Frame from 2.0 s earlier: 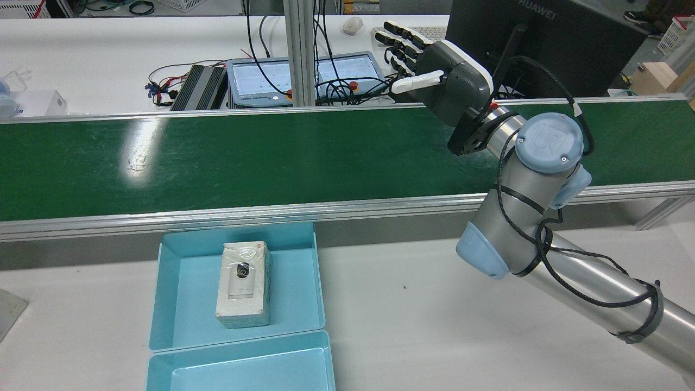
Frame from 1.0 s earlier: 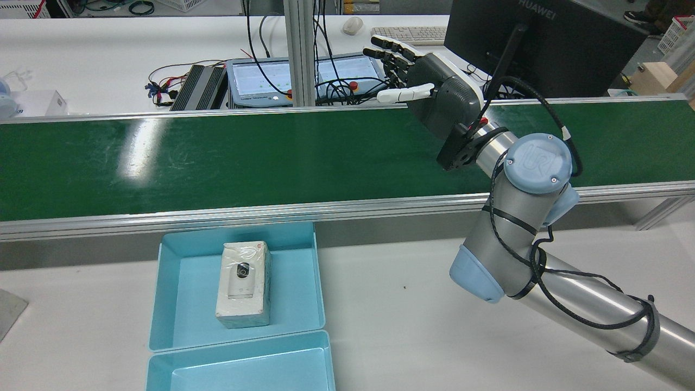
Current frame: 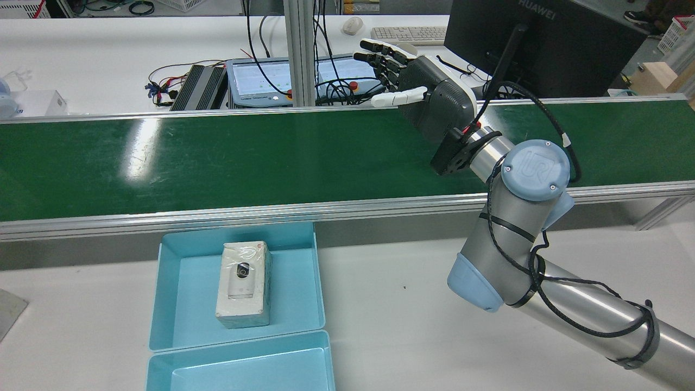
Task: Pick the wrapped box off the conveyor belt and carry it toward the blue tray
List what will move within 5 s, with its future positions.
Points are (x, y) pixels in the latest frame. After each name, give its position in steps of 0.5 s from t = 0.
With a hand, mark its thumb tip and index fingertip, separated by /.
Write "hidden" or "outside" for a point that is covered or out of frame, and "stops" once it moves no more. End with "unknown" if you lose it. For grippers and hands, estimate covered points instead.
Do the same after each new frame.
plastic-wrapped white box: hidden (2, 160) (5, 154) (13, 147) (25, 142) (44, 138) (60, 137) (78, 135) (101, 134) (123, 133) (148, 133)
black and white robot hand: (372, 101)/(362, 42) (371, 102)/(359, 43) (371, 103)/(359, 44) (369, 108)/(355, 49) (365, 111)/(354, 52) (359, 113)/(349, 55) (352, 120)/(345, 57) (343, 128)/(338, 61) (331, 135)/(330, 69) (320, 142)/(321, 76) (304, 146)/(303, 81)

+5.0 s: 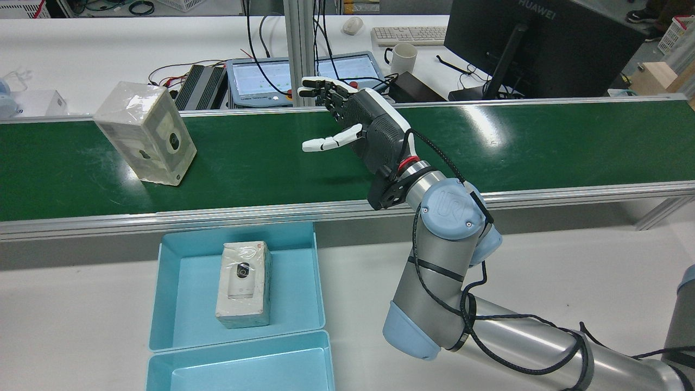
plastic-wrapped white box: (147, 133) (168, 133) (188, 131) (212, 131) (234, 129) (252, 128) (277, 127) (282, 130) (286, 129) (268, 132) (238, 182)
black and white robot hand: (304, 147)/(303, 81) (302, 136)/(301, 77) (296, 136)/(300, 78) (292, 140)/(296, 81) (281, 146)/(284, 86) (270, 154)/(271, 92) (275, 158)/(285, 96) (284, 161)/(289, 99) (286, 158)/(292, 98) (260, 160)/(275, 98) (240, 218)/(242, 136)

